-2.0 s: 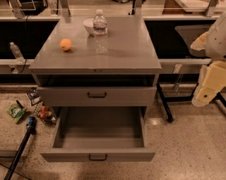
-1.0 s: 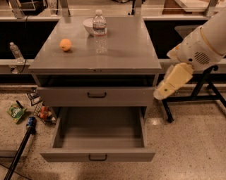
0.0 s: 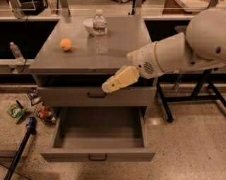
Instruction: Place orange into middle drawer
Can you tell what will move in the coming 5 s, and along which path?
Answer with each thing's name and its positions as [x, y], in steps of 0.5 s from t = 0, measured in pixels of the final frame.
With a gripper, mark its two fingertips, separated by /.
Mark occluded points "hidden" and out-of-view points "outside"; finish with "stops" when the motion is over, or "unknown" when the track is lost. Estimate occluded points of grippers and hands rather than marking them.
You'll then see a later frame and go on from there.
robot gripper: [104, 88]/[128, 56] [95, 82]/[119, 51] [87, 75]/[109, 47] [76, 69]/[99, 42] [61, 62]/[85, 39] [57, 60]/[83, 39] [53, 59]/[81, 39] [52, 56]/[78, 38] [51, 55]/[78, 38] [51, 53]/[78, 36] [53, 50]/[74, 37]

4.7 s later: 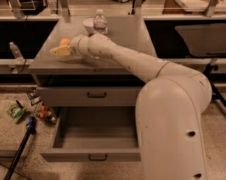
orange: [66, 45] [66, 45] [65, 45] [63, 46] [61, 46] [64, 58] [72, 71] [80, 86] [82, 102] [82, 107] [82, 121]
robot gripper: [51, 52]/[78, 36] [54, 48]/[71, 38] [55, 48]/[67, 39] [54, 48]/[64, 41] [53, 49]/[62, 42] [56, 62]/[64, 53] [64, 76]/[73, 66] [72, 90]/[80, 80] [74, 106]/[82, 96] [74, 111]/[82, 101] [74, 124]/[82, 116]

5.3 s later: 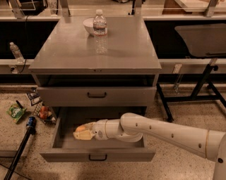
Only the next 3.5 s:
orange: [82, 131] [82, 132] [85, 133] [88, 133] [91, 133] [93, 133] [94, 134] [97, 137]
robot gripper: [75, 135]/[82, 126] [76, 136]/[83, 127] [79, 136]/[86, 128] [82, 136]/[89, 128] [85, 136]/[92, 128] [88, 137]/[95, 128] [88, 138]/[97, 128] [89, 143]/[103, 126]

